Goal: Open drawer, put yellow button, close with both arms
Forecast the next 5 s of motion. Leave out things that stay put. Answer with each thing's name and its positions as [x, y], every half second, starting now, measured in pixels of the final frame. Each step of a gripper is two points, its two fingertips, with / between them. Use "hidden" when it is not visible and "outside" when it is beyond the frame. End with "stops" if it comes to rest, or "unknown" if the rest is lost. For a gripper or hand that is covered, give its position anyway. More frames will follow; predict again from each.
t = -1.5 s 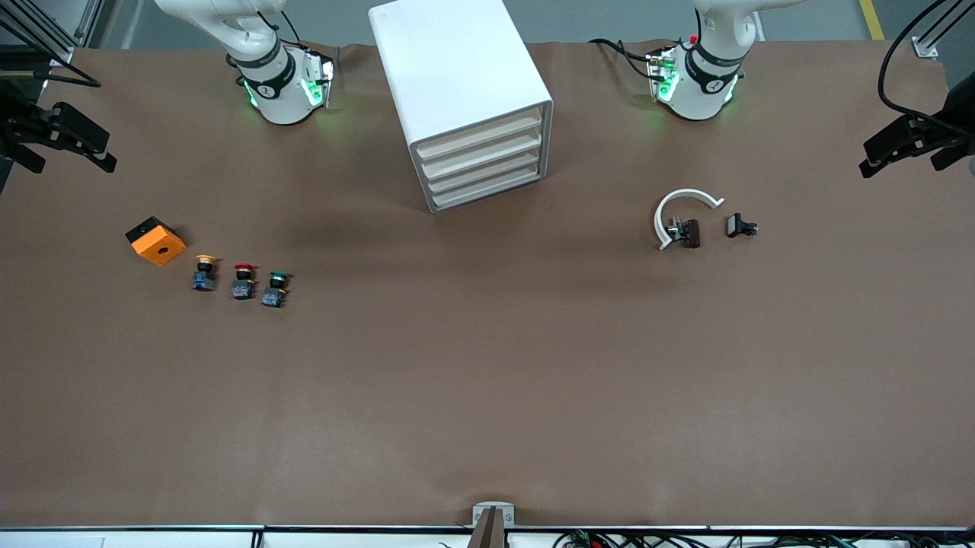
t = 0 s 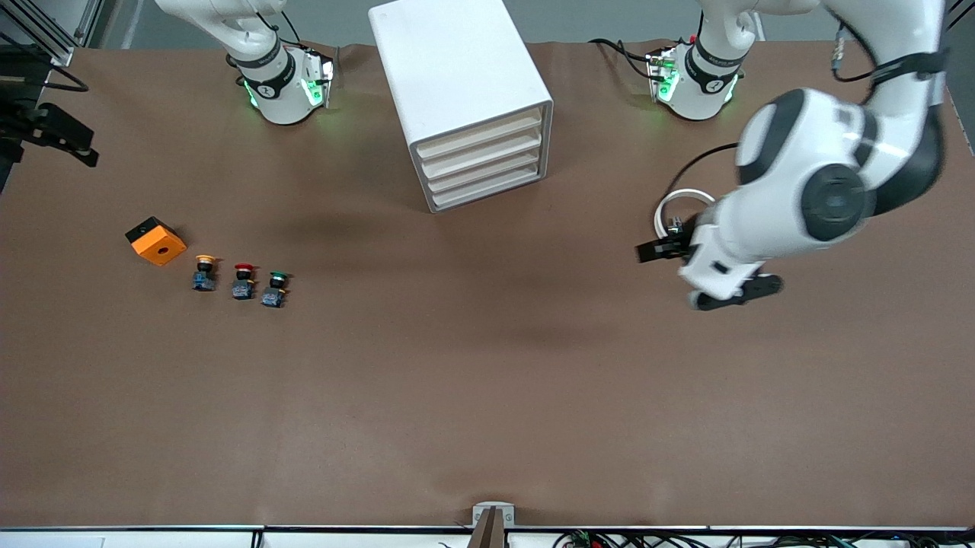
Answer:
yellow push button: [204, 272] [204, 272] [204, 272] [204, 272] [204, 272] [204, 272] [193, 274] [177, 276] [170, 277] [200, 273] [239, 263]
robot's left gripper: [645, 253]/[694, 241] [542, 245]/[581, 215] [493, 233]/[506, 188] [492, 216]/[488, 172] [496, 186]/[492, 147] [490, 173]/[486, 136] [486, 159]/[484, 132] [478, 151]/[476, 130] [475, 140]/[473, 128] [477, 142]/[475, 133] [488, 161]/[486, 153]
robot's right gripper: [25, 157]/[94, 161] [41, 214]/[100, 218] [115, 264]/[162, 263] [146, 272]/[189, 271] [171, 284]/[211, 282] [178, 285]/[216, 279] [191, 283]/[204, 280] [186, 288]/[200, 285] [157, 286]/[173, 282] [187, 289]/[205, 288] [228, 280]/[246, 282]

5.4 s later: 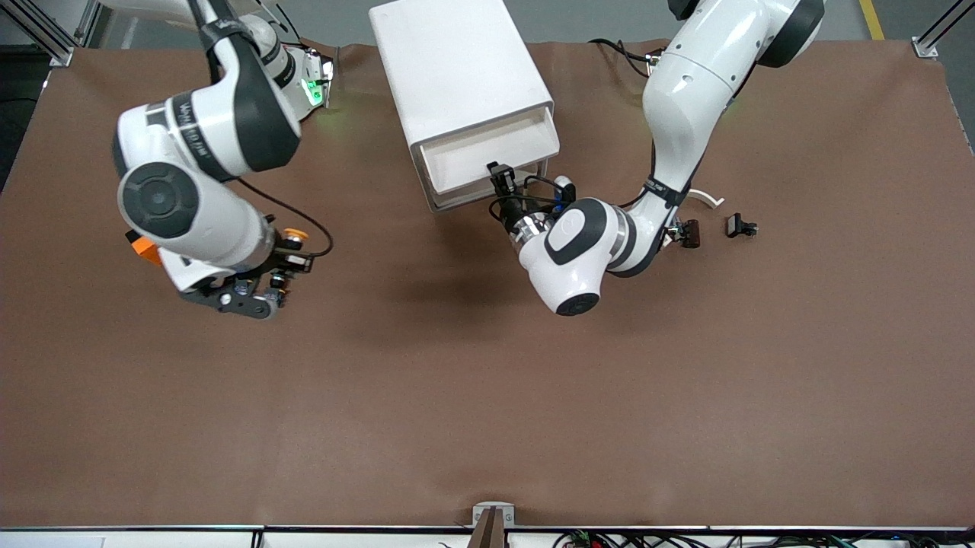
yellow push button: [291, 247] [352, 228] [427, 187] [470, 168] [485, 165] [485, 171] [489, 175] [490, 176] [492, 169] stops
robot's left gripper: [492, 172]/[490, 163] [503, 192]/[500, 180] [515, 226]/[507, 191] [556, 269]/[554, 222] [663, 304]/[663, 250] [712, 308]/[728, 255] [756, 317]/[792, 277] [789, 282]/[851, 269] [674, 266]/[733, 276] [611, 264]/[663, 274] [587, 265]/[635, 278]
robot's right gripper: [276, 263]/[294, 267] [338, 237]/[354, 246] [409, 195]/[423, 207] [466, 162]/[476, 176] [463, 168]/[472, 182] [465, 176]/[473, 190] [470, 178]/[478, 192] [471, 174]/[479, 188] [478, 165]/[483, 180] [472, 149]/[483, 180] [463, 131]/[478, 176]

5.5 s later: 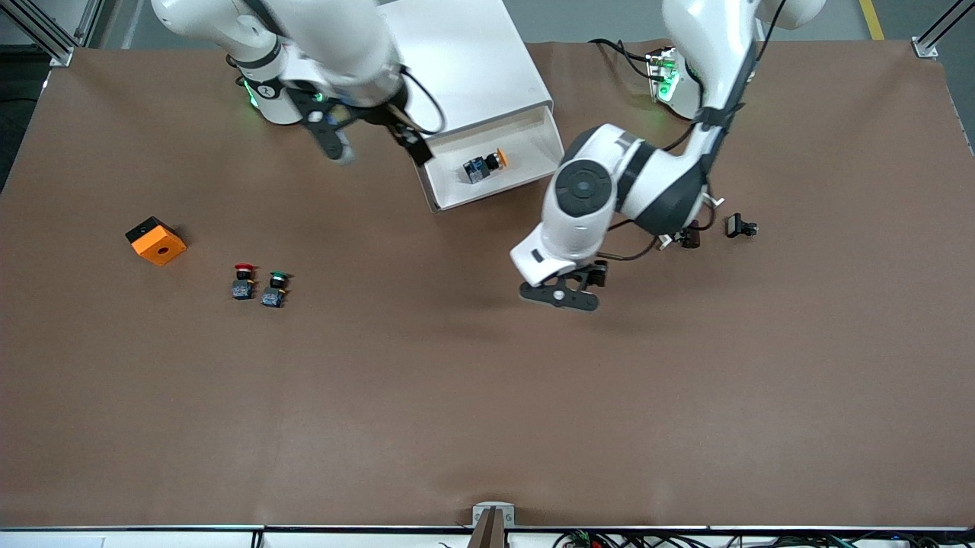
yellow push button: [484, 166] [484, 166] [484, 164] [478, 153] [474, 145] hidden hidden hidden hidden hidden hidden
white cabinet drawer: [486, 145] [486, 145] [485, 143] [480, 130] [475, 115] [468, 97] stops
robot's left gripper: [537, 275]/[583, 284] [506, 247]/[550, 246] [492, 207]/[535, 197] [481, 194]/[523, 183] [472, 173]/[514, 163] [467, 157]/[507, 148] [474, 165]/[514, 155] [550, 253]/[594, 234] [671, 316]/[720, 296] [800, 299]/[858, 280] [837, 219]/[903, 202]
robot's right gripper: [391, 115]/[422, 158] [252, 125]/[303, 144] [131, 167]/[186, 172] [56, 184]/[114, 189] [59, 185]/[118, 189] [60, 184]/[119, 189] [58, 185]/[117, 190] stops

